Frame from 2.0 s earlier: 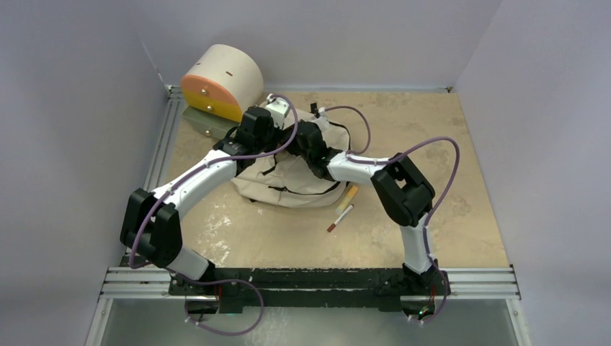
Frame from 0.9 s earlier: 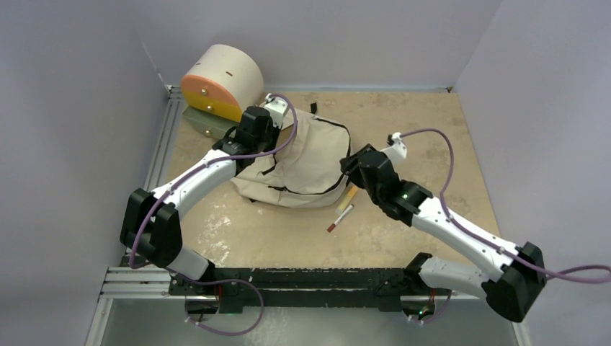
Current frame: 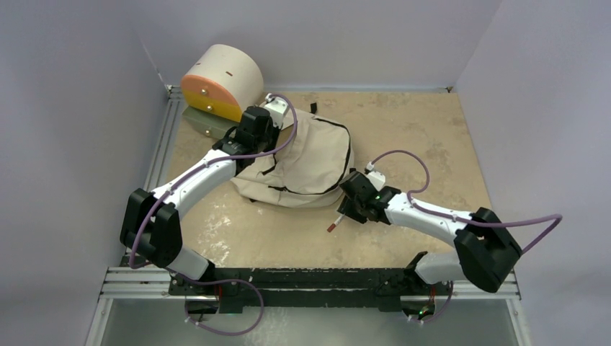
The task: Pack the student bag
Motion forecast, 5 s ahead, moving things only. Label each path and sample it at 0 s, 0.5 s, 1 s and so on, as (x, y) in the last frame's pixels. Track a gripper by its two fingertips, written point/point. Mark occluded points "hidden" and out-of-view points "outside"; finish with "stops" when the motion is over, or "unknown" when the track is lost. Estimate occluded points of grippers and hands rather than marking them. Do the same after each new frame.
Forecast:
white marker with red cap: (340, 218) (342, 217) (350, 212) (357, 210) (358, 209) (358, 209) (359, 204) (362, 191) (337, 158) (293, 140) (286, 144)
robot's right gripper: (341, 210)/(350, 215) (341, 214)/(345, 215) (353, 209)/(353, 209) (351, 167)/(351, 167) (354, 198)/(367, 204) (355, 205)/(367, 210) (359, 206)/(362, 207) (366, 194)/(366, 194) (335, 140)/(335, 140) (293, 135)/(293, 135) (284, 140)/(284, 140)

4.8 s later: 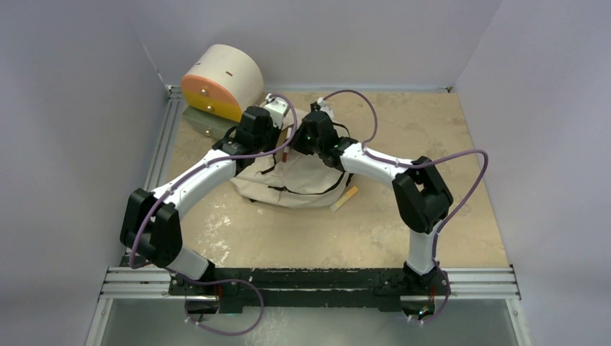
yellow-orange highlighter: (345, 198) (345, 198) (345, 198) (345, 198) (345, 198) (345, 198) (345, 198) (346, 199) (350, 202) (355, 181) (323, 138)
robot's right gripper: (288, 142)/(288, 142) (282, 139)/(282, 139) (276, 136)/(283, 139) (300, 145)/(306, 148) (350, 162)/(357, 166) (347, 189)/(356, 194) (345, 195)/(354, 199) (343, 196)/(351, 200) (349, 200)/(353, 202) (359, 180)/(364, 183) (322, 135)/(326, 137)

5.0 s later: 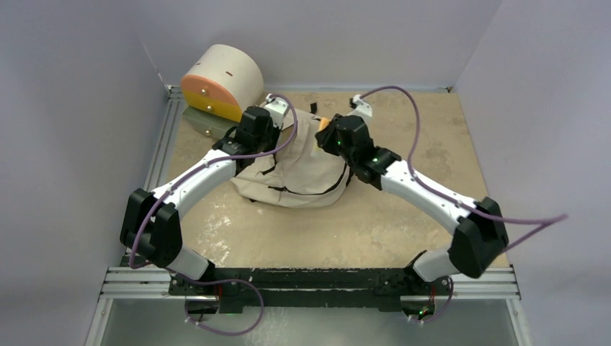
yellow-orange highlighter: (320, 135) (292, 149) (286, 143) hidden hidden hidden hidden hidden hidden hidden hidden
robot's left gripper: (275, 139)/(276, 139) (275, 139)/(276, 139) (275, 139)/(276, 139) (274, 139)/(275, 139) (275, 139)/(276, 139) (277, 140)/(278, 140) (280, 141)/(281, 142) (280, 141)/(281, 142) (285, 146)/(286, 147) (295, 153)/(296, 153) (298, 156)/(308, 161)
robot's right gripper: (318, 135)/(323, 137) (290, 146)/(294, 147) (282, 140)/(286, 141) (274, 139)/(281, 142) (283, 138)/(288, 140) (304, 148)/(309, 150) (296, 141)/(307, 144) (297, 138)/(306, 141) (307, 143)/(307, 143) (312, 141)/(312, 141) (313, 141)/(313, 141)

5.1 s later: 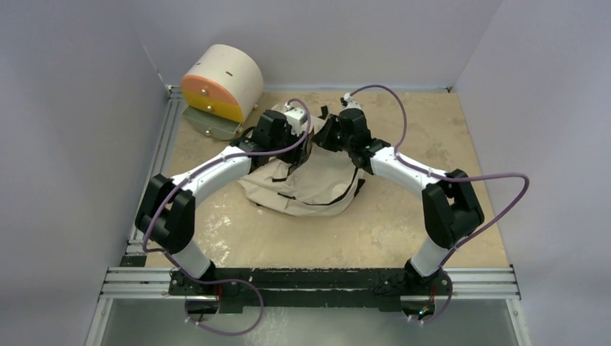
robot's left gripper: (297, 152)/(308, 158) (268, 147)/(282, 149) (241, 193)/(253, 184) (235, 196)/(246, 186) (236, 199)/(247, 190) (236, 201)/(247, 191) (236, 200)/(247, 191) (246, 191)/(255, 183) (268, 186)/(277, 176) (275, 177)/(287, 172) (274, 168)/(288, 169)
robot's right gripper: (314, 138)/(316, 138) (316, 130)/(324, 130) (274, 162)/(278, 154) (275, 176)/(273, 167) (277, 184)/(275, 176) (278, 183)/(277, 180) (275, 182)/(275, 182) (277, 160)/(277, 160) (279, 153)/(279, 153) (280, 148)/(280, 148) (280, 147)/(280, 147)

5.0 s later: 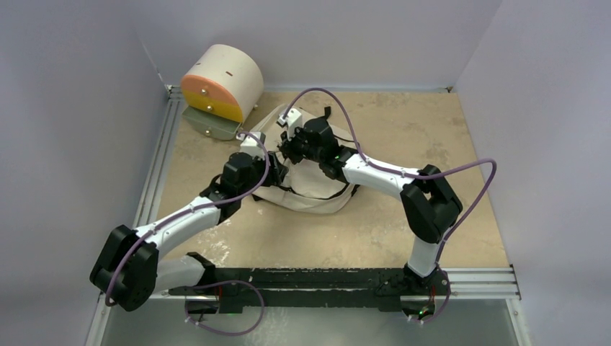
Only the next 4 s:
robot's left gripper: (273, 167)/(287, 168) (276, 162)/(290, 164) (284, 165)/(288, 165) (283, 172)/(285, 172) (281, 175)/(283, 176) (279, 178)/(281, 179) (279, 179)/(281, 179) (272, 163)/(286, 165) (233, 172)/(251, 173)
robot's right gripper: (280, 147)/(280, 147) (280, 148)/(280, 148) (281, 148)/(281, 148) (288, 146)/(288, 146) (300, 131)/(300, 131) (312, 117)/(312, 117) (314, 119)/(314, 119) (326, 94)/(342, 94) (348, 136)/(371, 140)

